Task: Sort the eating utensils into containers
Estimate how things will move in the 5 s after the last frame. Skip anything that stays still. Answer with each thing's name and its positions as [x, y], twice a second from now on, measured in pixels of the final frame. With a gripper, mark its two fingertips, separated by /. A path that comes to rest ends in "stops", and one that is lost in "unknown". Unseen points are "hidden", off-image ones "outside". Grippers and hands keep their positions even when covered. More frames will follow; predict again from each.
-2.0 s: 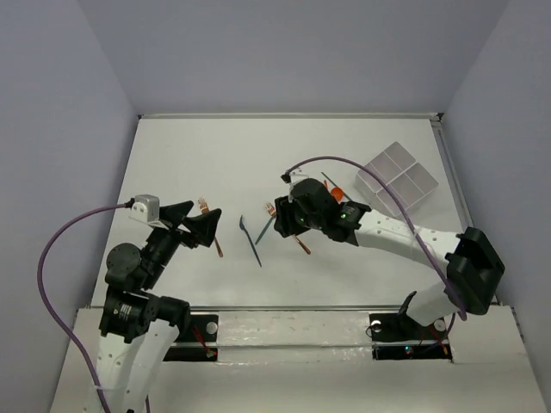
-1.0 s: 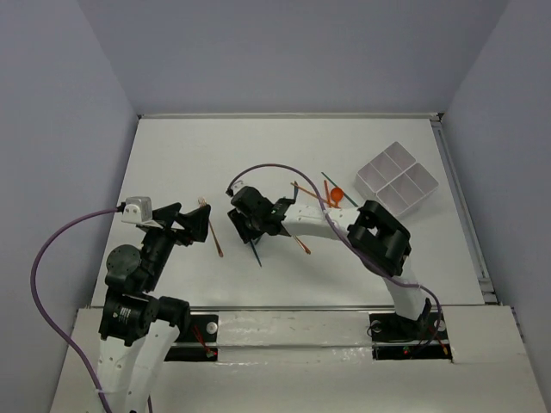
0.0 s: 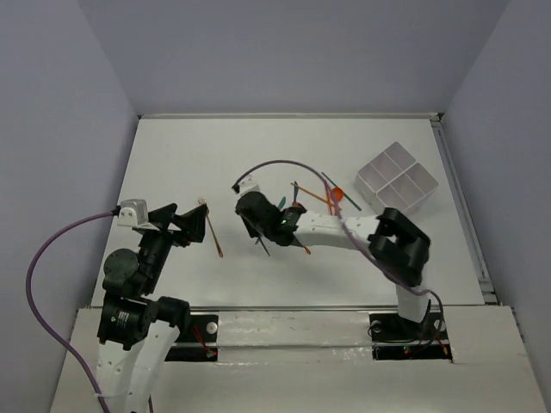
dark blue plastic fork: [257, 232] [388, 129] hidden hidden hidden hidden [391, 159] [391, 159] [391, 159] [391, 159] hidden
copper fork: [210, 226] [210, 226] [210, 226] [210, 226] [210, 226] [210, 226] [210, 226] [210, 226] [216, 230] [235, 205] [349, 113]
left gripper: [176, 204]/[207, 205] [177, 205]/[208, 206] [180, 206]/[209, 209] [180, 206]/[209, 209] [180, 206]/[209, 209] [172, 207]/[201, 207] [147, 213]/[176, 201] [146, 213]/[175, 201] [146, 213]/[176, 201] stops
right gripper: [253, 237]/[251, 230] [380, 144]/[384, 140] [399, 143]/[404, 140] [399, 137]/[403, 135] [389, 139]/[398, 138] [335, 157]/[346, 153] [217, 219]/[208, 200] [206, 234]/[200, 217] [212, 234]/[209, 226] [238, 211]/[234, 203] [345, 131]/[350, 129]

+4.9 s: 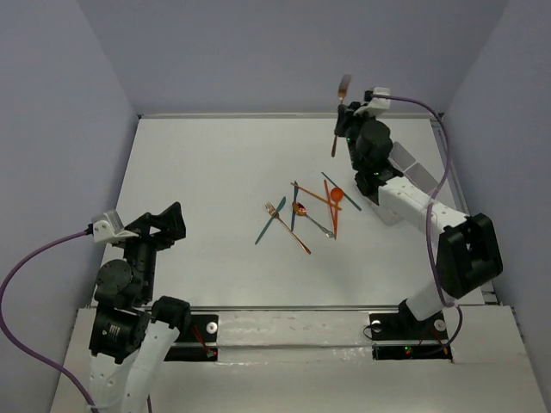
copper fork: [340, 112] [386, 118] [408, 127] [394, 147] [388, 156] stops
copper fork: [287, 227] [287, 227] [287, 227] [287, 227] [287, 227] [287, 227] [286, 227] [286, 227] [291, 226] [309, 217] hidden
left gripper: [149, 213]/[179, 202] [151, 212]/[181, 203] [152, 212]/[182, 203] [153, 212]/[184, 204] [156, 211]/[185, 204] [159, 209]/[188, 203] stops
right gripper: [337, 132]/[342, 129] [377, 128]/[382, 127] [394, 132]/[400, 132] [385, 135]/[401, 137] [325, 170]/[335, 165] [296, 218]/[294, 203] [284, 234]/[278, 219] [284, 232]/[280, 222] [287, 230]/[284, 223] [302, 216]/[302, 210] [329, 185]/[333, 182]

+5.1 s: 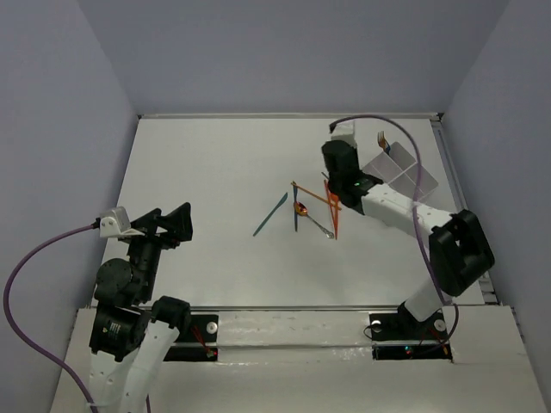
copper fork: hidden [415, 118] [407, 126] [387, 153] stops
gold spoon with silver handle: [311, 219] [311, 219] [311, 219] [311, 219] [311, 219] [311, 219] [311, 219] [354, 187] [409, 146] [438, 150] [435, 156]
right gripper: [337, 176]/[341, 175] [397, 129]/[403, 129] [392, 135]/[398, 135] [384, 138]/[412, 142] [314, 196]/[326, 192] [310, 229]/[303, 209] [309, 222]/[306, 212] [348, 195]/[349, 192] [396, 163]/[400, 163] [420, 161]/[425, 162] [418, 166]/[423, 168]

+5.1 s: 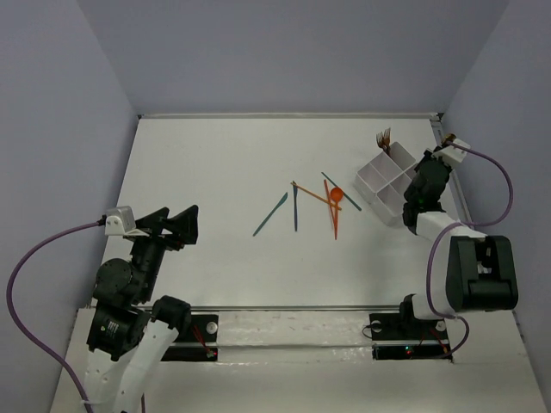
gold spoon with silver handle: [435, 157] hidden hidden [405, 181] [405, 181] [405, 181] [405, 181] hidden hidden hidden hidden
orange plastic spoon: [337, 208] [337, 208] [337, 208] [337, 208] [337, 208] [337, 208] [350, 194] [380, 161] [440, 143] [440, 140] hidden
right gripper: [418, 167]/[423, 169] [397, 167]/[410, 170] [370, 174]/[388, 176] [341, 204]/[354, 204] [336, 206]/[346, 206] [336, 206]/[342, 206] [347, 197]/[352, 196] [375, 172]/[380, 171] [423, 151]/[428, 152] [418, 154]/[424, 155] [406, 163]/[420, 168]

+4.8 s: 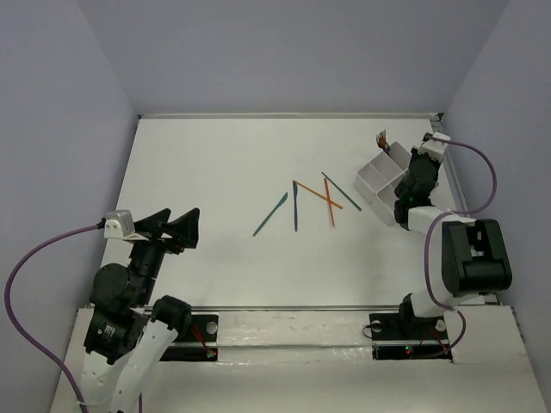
red-orange chopstick: [330, 202] [330, 202] [330, 202] [330, 202] [330, 202] [329, 202] [350, 164] [383, 137] hidden [381, 157] [381, 157]
right gripper: [412, 162]/[418, 163] [397, 166]/[423, 174] [354, 190]/[371, 194] [328, 194]/[340, 194] [322, 187]/[331, 187] [321, 184]/[328, 183] [346, 156]/[352, 156] [378, 137]/[383, 137] [387, 144]/[393, 144] [385, 146]/[397, 148] [346, 154]/[358, 159]

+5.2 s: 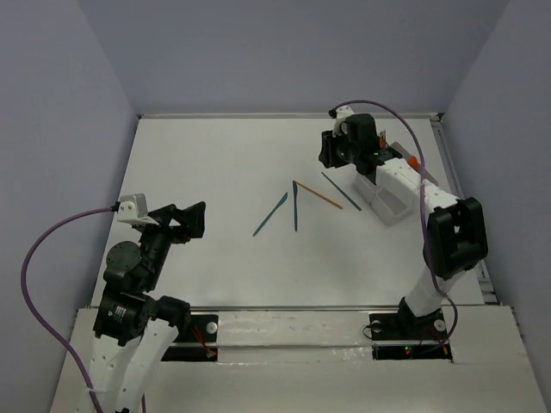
yellow-orange chopstick: [318, 194] [318, 194] [318, 194] [316, 195] [341, 155] [398, 138] [389, 151] hidden [382, 157] stops
right gripper: [321, 161]/[330, 167] [301, 177]/[310, 191] [297, 175]/[305, 187] [301, 179]/[306, 184] [337, 150]/[341, 153] [392, 142]/[397, 143] [385, 149]/[392, 150] [359, 148]/[370, 151] [319, 166]/[325, 174] [319, 171]/[325, 178] [323, 174]/[327, 180]

